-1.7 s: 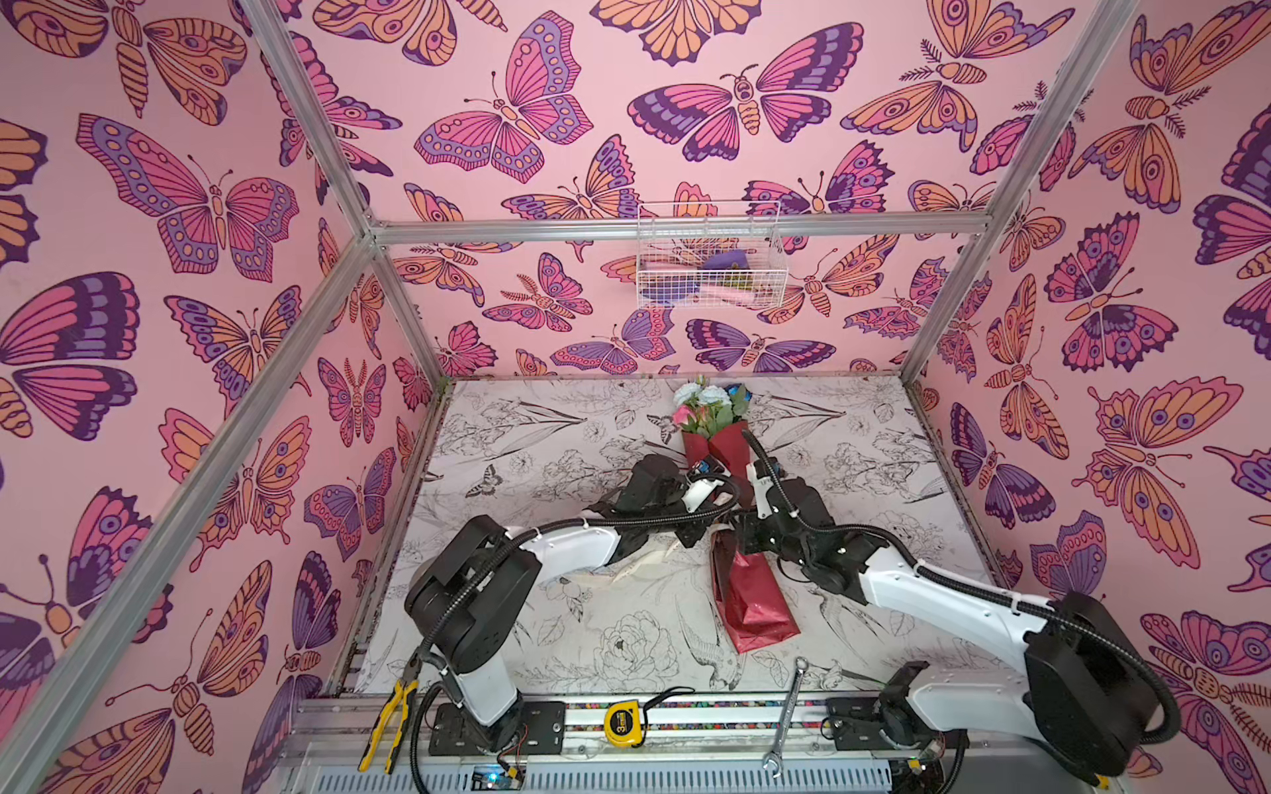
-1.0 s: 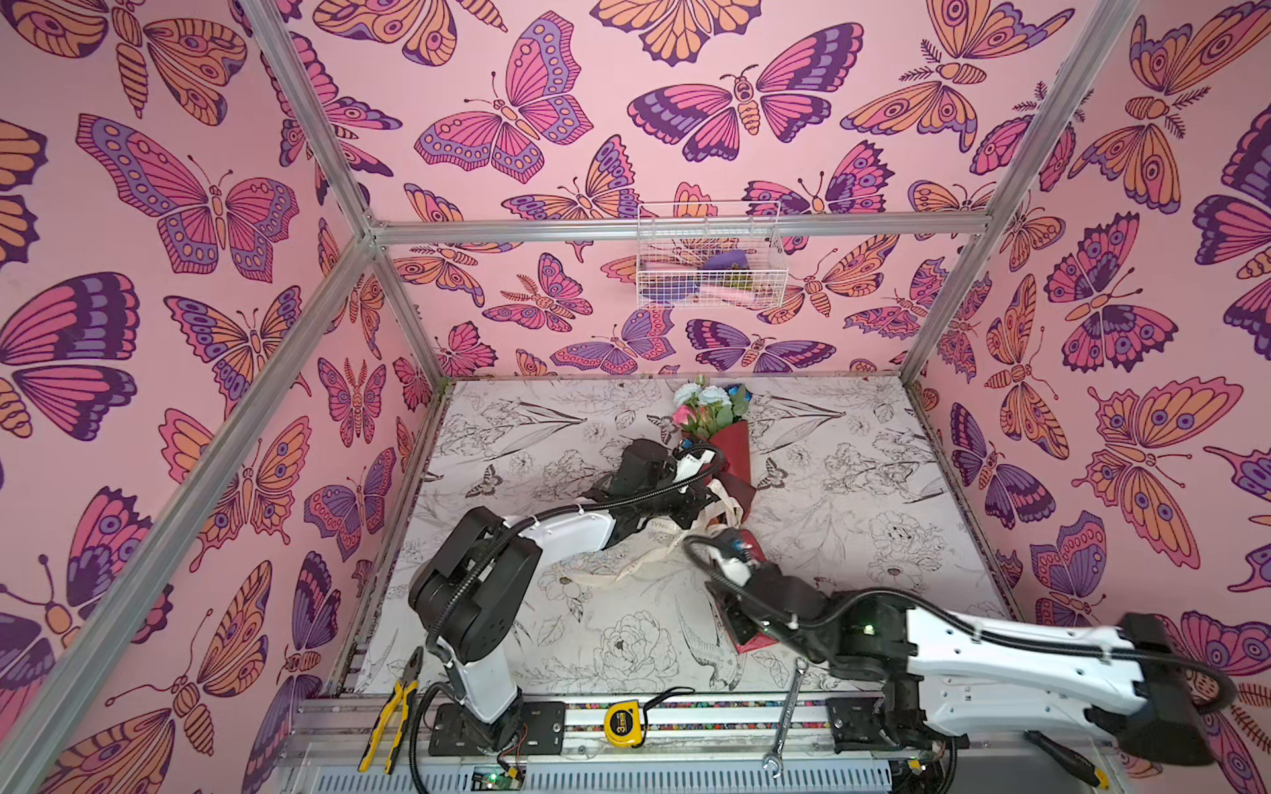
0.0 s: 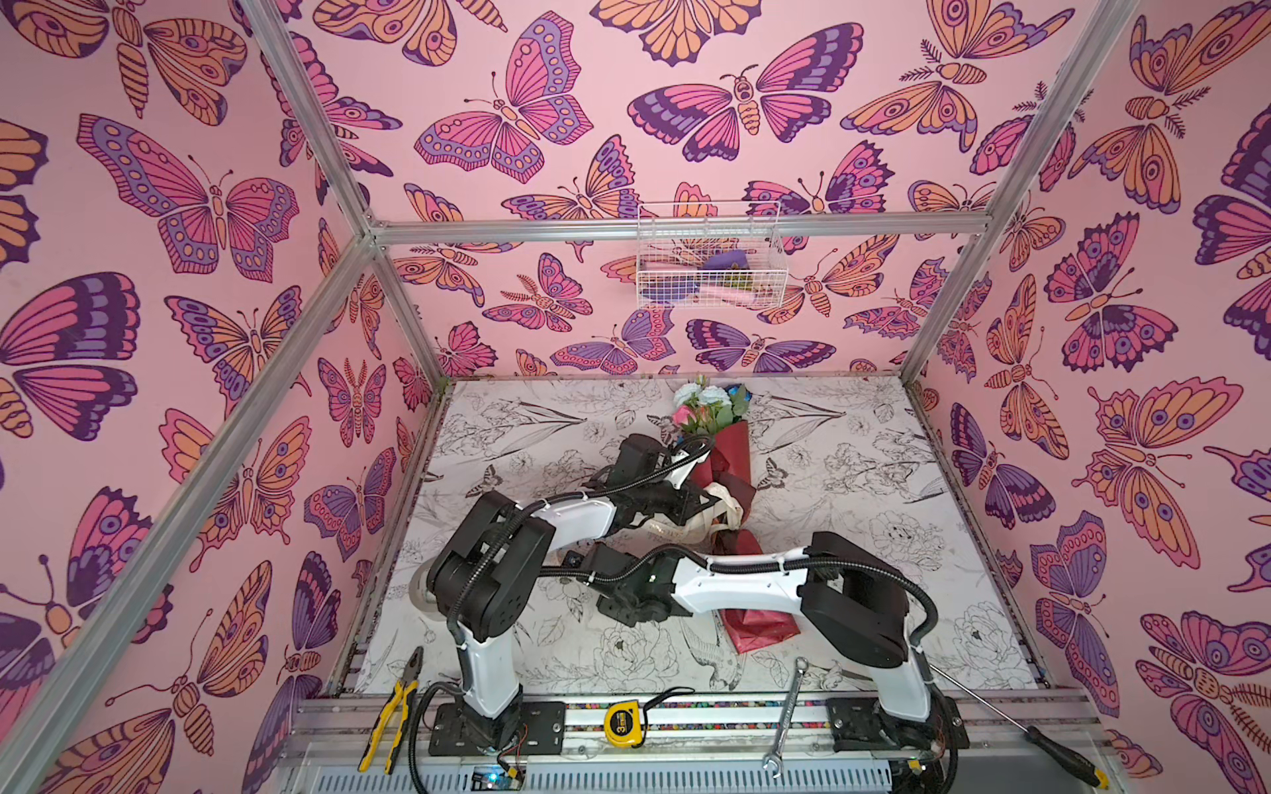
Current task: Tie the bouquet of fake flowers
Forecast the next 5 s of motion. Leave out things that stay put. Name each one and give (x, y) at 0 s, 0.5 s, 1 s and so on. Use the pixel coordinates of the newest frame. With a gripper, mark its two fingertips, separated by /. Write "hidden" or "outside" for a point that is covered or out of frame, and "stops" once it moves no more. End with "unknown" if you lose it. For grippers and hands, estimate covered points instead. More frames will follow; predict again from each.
cream ribbon: (687, 528) (688, 527) (690, 526) (692, 526) (695, 526) (697, 523) (697, 522) (698, 522) (706, 522) (712, 522) (723, 521)
robot's right gripper: (606, 596)/(617, 573) (603, 594)/(611, 577) (616, 590)/(616, 590) (670, 592)/(670, 591) (661, 597)/(671, 582) (623, 616)/(650, 577) (607, 603)/(625, 578) (619, 588)/(619, 588) (647, 593)/(647, 593) (688, 554)/(688, 554) (779, 481)/(780, 481)

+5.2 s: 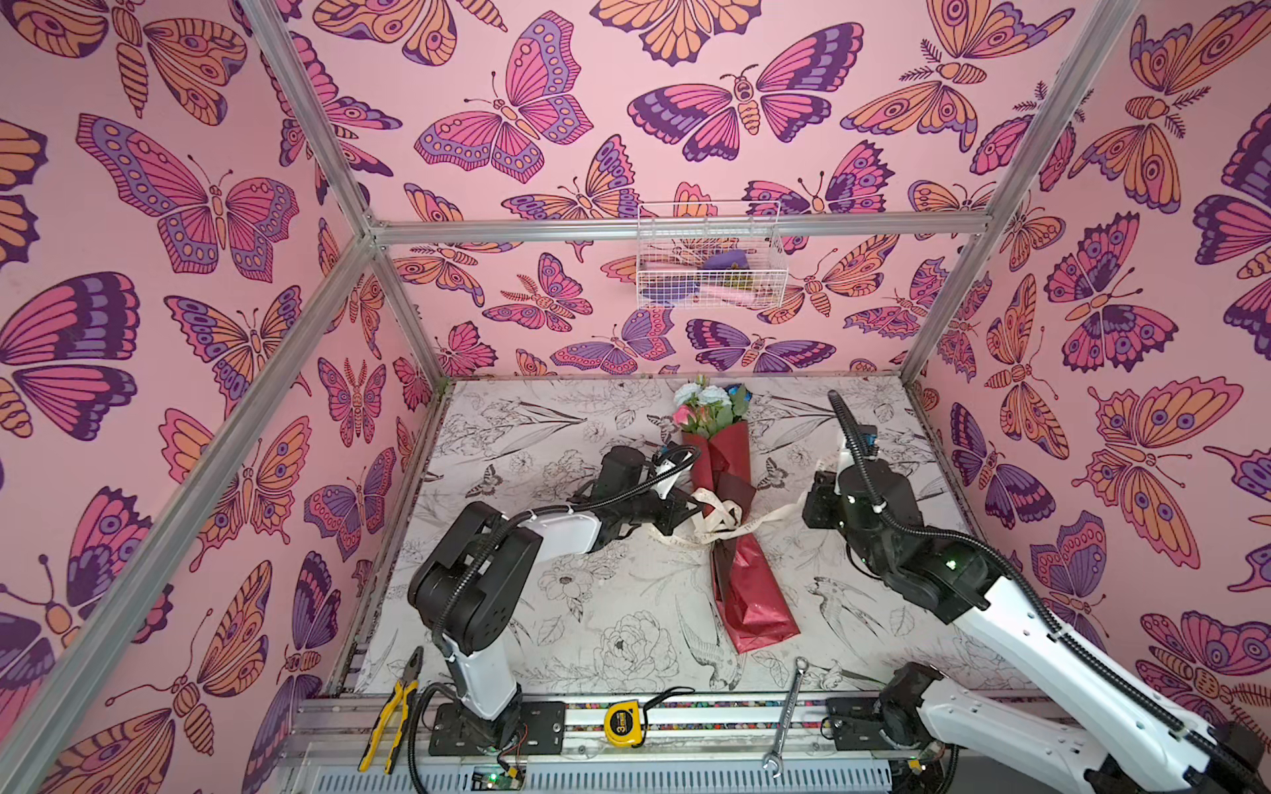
cream ribbon: (727, 520) (731, 524) (735, 528) (739, 532) (740, 529) (741, 526) (741, 518) (747, 522) (751, 528) stops
robot's left gripper: (703, 506)/(703, 506) (700, 525)/(701, 526) (698, 541)/(699, 541) (705, 543)/(706, 544) (703, 556)/(704, 557) (706, 536)/(707, 536) (696, 512)/(697, 512) (698, 523)/(699, 524) (700, 544)/(701, 544) (689, 557)/(700, 570) (688, 532)/(708, 557)
robot's right gripper: (817, 475)/(818, 475) (852, 496)/(853, 496) (861, 498)/(861, 498) (854, 505)/(854, 505) (848, 505)/(848, 505) (847, 502)/(847, 502) (848, 502)/(848, 502) (865, 502)/(865, 502) (885, 508)/(886, 508) (881, 528)/(882, 528) (854, 516)/(854, 516)

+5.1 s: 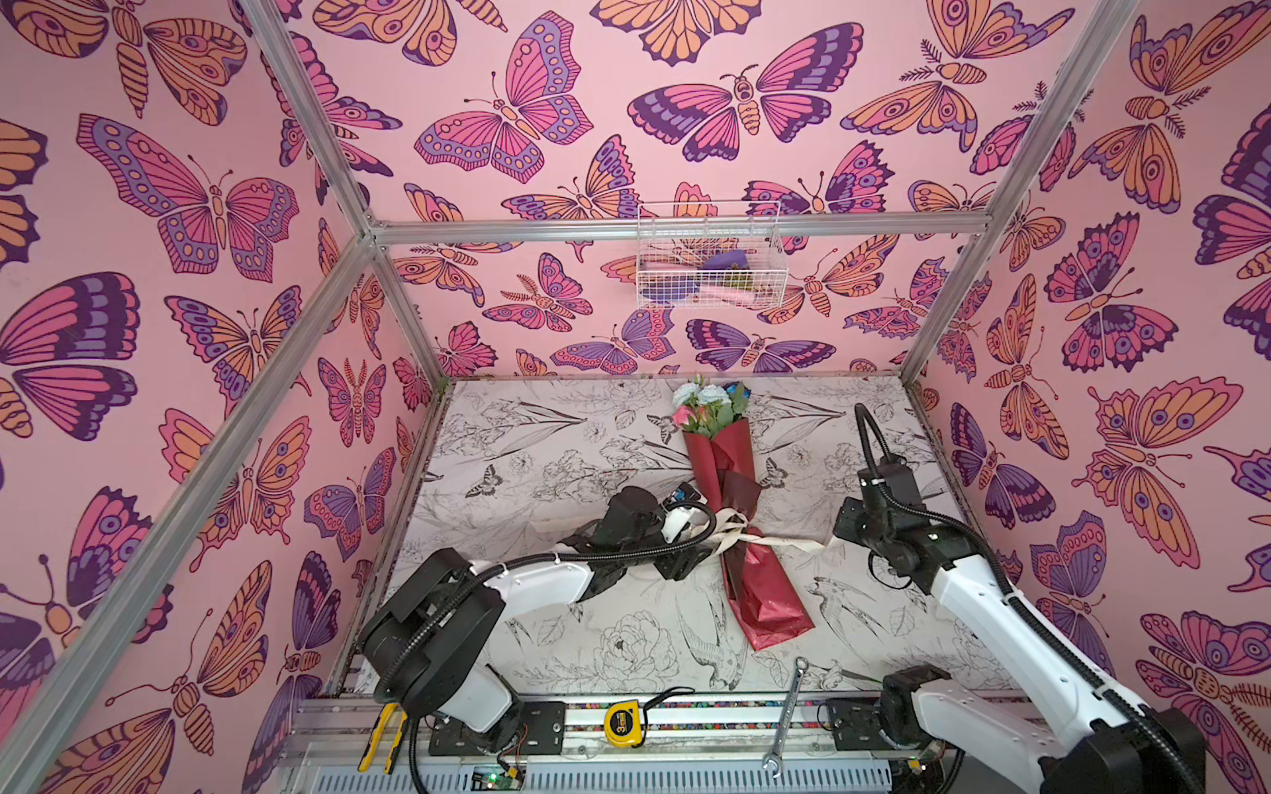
cream ribbon: (745, 534) (747, 538) (750, 538) (751, 540) (745, 538) (729, 536) (729, 535) (726, 534) stops
robot's left gripper: (688, 526)/(710, 551) (713, 500)/(742, 529) (713, 517)/(729, 531) (713, 514)/(727, 525) (713, 511)/(729, 524) (715, 510)/(731, 522) (717, 510)/(731, 520) (712, 509)/(728, 522) (711, 509)/(726, 521) (707, 509)/(718, 517) (714, 510)/(715, 510)
robot's right gripper: (853, 514)/(854, 514) (854, 517)/(855, 517) (855, 547)/(857, 547) (837, 558)/(854, 565) (789, 551)/(813, 555) (766, 538)/(786, 540) (774, 524)/(774, 524) (778, 541)/(793, 542) (759, 536)/(781, 537) (769, 528)/(769, 528) (768, 512)/(768, 512)

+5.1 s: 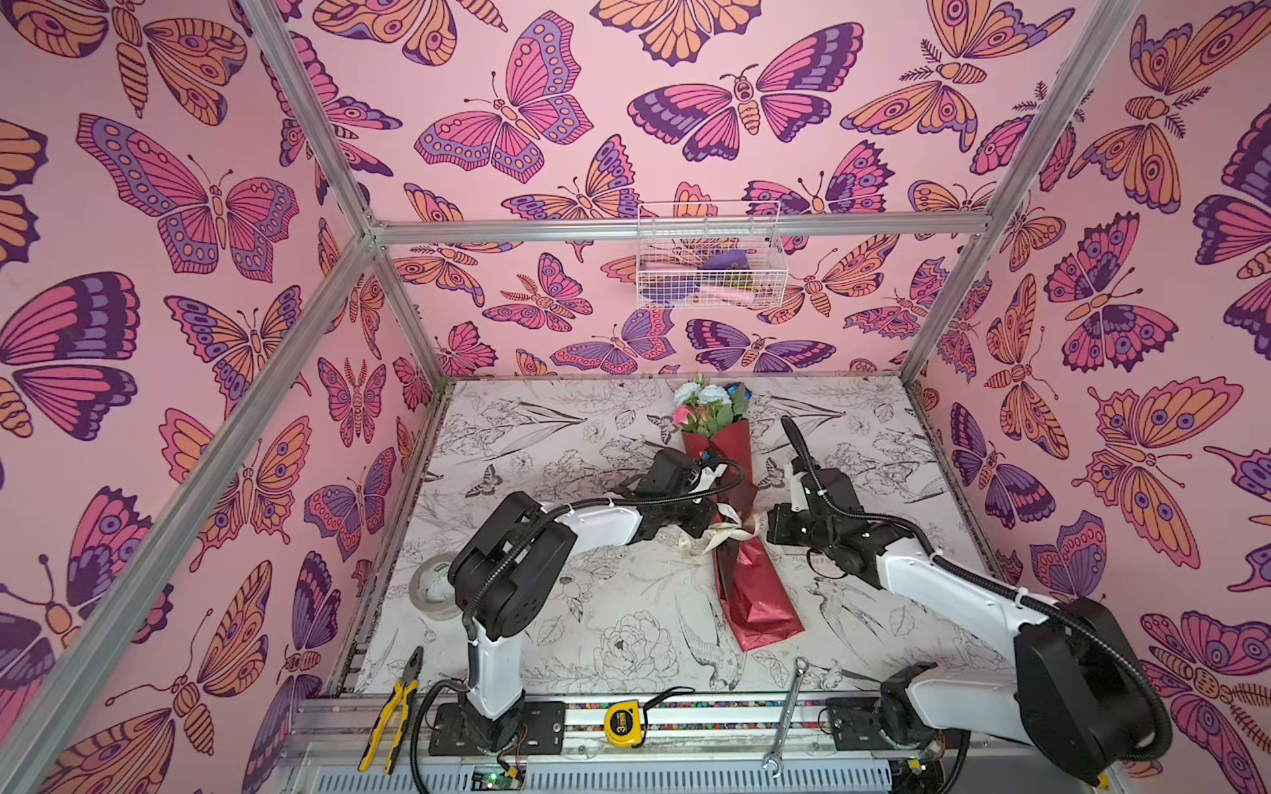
robot's right gripper: (766, 514)/(767, 514) (735, 536)/(736, 536) (726, 519)/(727, 519) (750, 512)/(767, 515) (750, 520)/(775, 530) (748, 514)/(750, 515) (734, 512)/(735, 512) (717, 542)/(717, 542) (708, 536)/(709, 536) stops

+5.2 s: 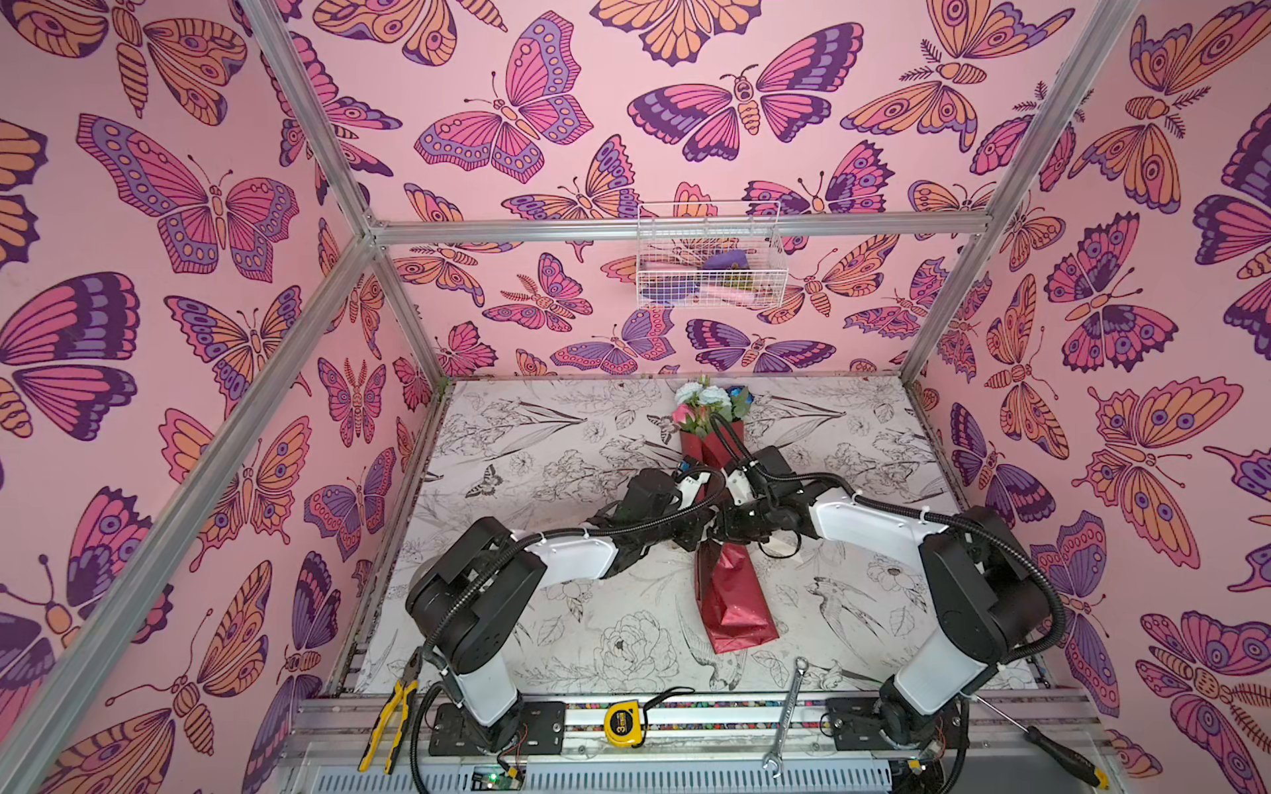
robot's left gripper: (713, 513)/(714, 513) (715, 516)/(716, 517) (712, 524)/(713, 524) (713, 525)/(714, 526) (713, 526)/(714, 526) (717, 527)/(718, 528) (725, 530)/(726, 530) (729, 540)/(730, 540) stops
robot's right gripper: (707, 531)/(707, 531) (706, 530)/(706, 530) (711, 529)/(723, 531) (717, 518)/(724, 520) (720, 532)/(725, 533) (723, 529)/(723, 529) (721, 526)/(722, 526) (736, 520)/(741, 521) (730, 523)/(748, 526) stops

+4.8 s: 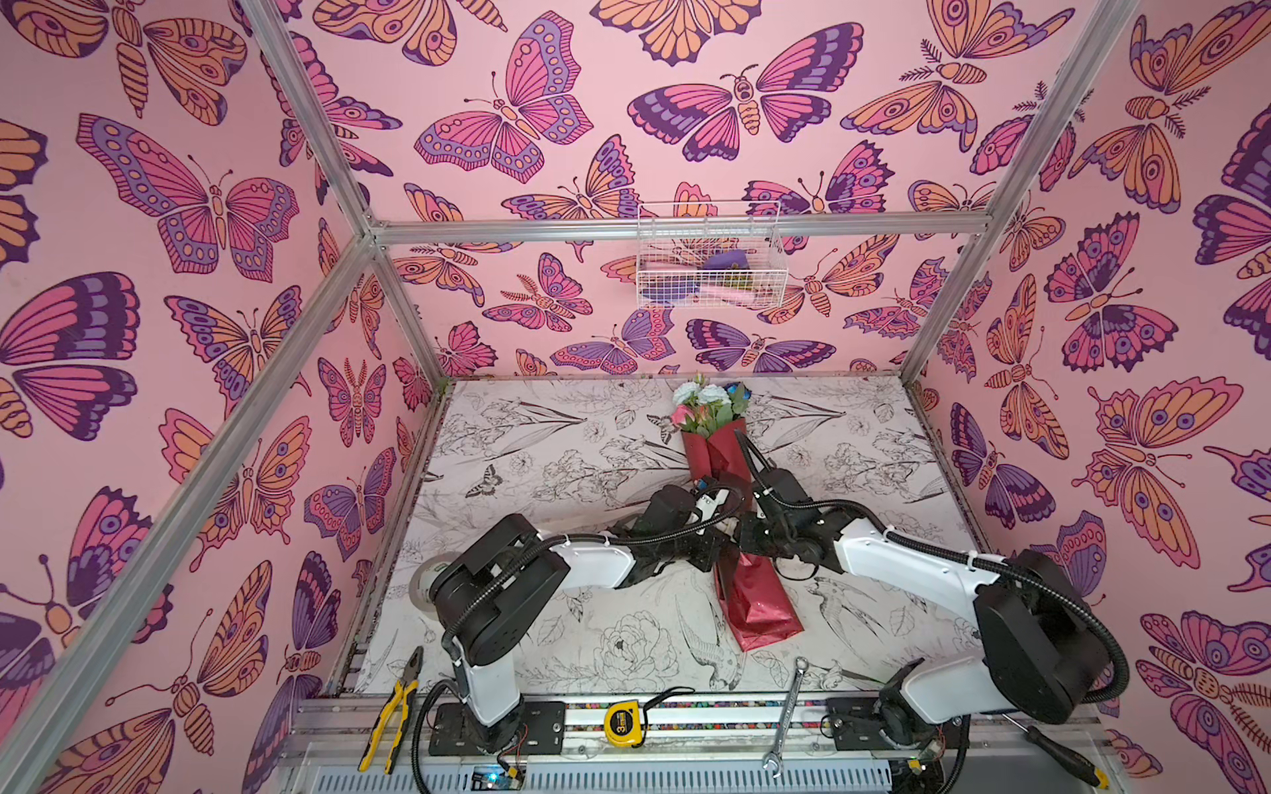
robot's left gripper: (729, 539)/(730, 540) (729, 540)/(730, 540) (729, 539)/(730, 540) (719, 534)/(735, 543) (708, 503)/(727, 510) (717, 510)/(734, 516) (721, 517)/(728, 520) (724, 512)/(724, 513) (727, 501)/(728, 502) stops

